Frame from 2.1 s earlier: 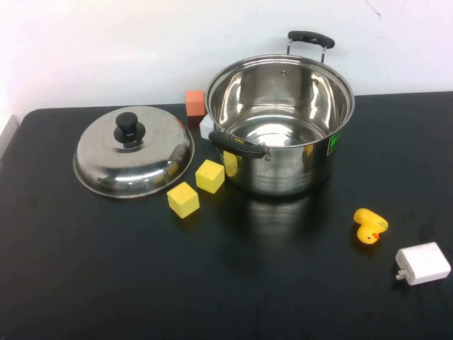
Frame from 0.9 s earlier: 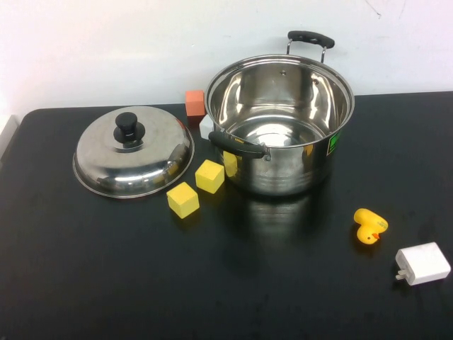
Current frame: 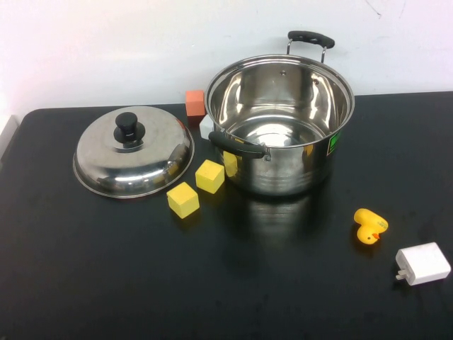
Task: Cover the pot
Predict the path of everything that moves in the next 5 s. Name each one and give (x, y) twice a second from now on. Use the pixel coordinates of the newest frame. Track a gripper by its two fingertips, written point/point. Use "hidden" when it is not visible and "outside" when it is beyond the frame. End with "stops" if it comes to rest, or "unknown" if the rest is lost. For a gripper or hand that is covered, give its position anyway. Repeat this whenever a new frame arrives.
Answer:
robot's left gripper: outside outside (23, 339)/(23, 339) outside outside outside (12, 2)/(12, 2) (86, 43)/(116, 44) (112, 94)/(142, 93) (133, 119)/(158, 120) (130, 117)/(149, 118)

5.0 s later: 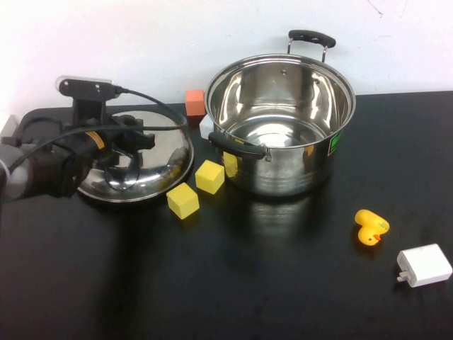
steel lid with black knob: (132, 157) (199, 107) (266, 57) (276, 75) (286, 92) (291, 97) (282, 87) (276, 87) (285, 93) (283, 92) (280, 91)
robot's left gripper: (130, 117)/(149, 118) (128, 27)/(150, 29) (268, 12)/(291, 18) (277, 43)/(298, 48) (294, 52)/(315, 59) (305, 54)/(326, 61) (286, 38)/(307, 43) (284, 48)/(304, 54) (292, 49)/(312, 53) (293, 53)/(313, 60) (289, 56)/(308, 63)

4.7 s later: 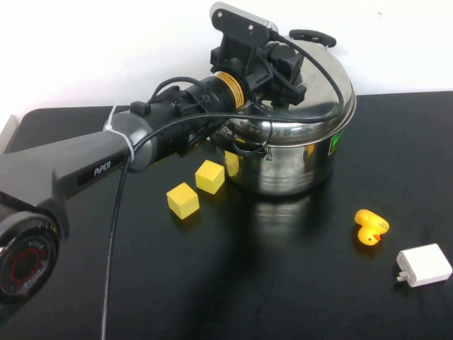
steel lid with black knob: (281, 91) (279, 90) (272, 86) stops
steel pot with black handles: (281, 120) (281, 120) (273, 113) stops
robot's left gripper: (292, 54)/(311, 62) (289, 54)/(308, 62) (281, 46)/(301, 52) (283, 51)/(302, 56) (279, 50)/(304, 56) (264, 3)/(295, 9) outside outside outside outside outside

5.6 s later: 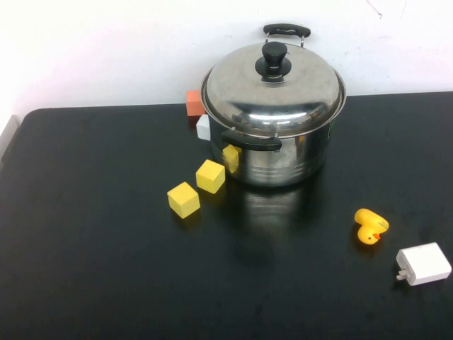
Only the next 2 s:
robot's left gripper: (10, 253)/(10, 253) outside outside outside outside

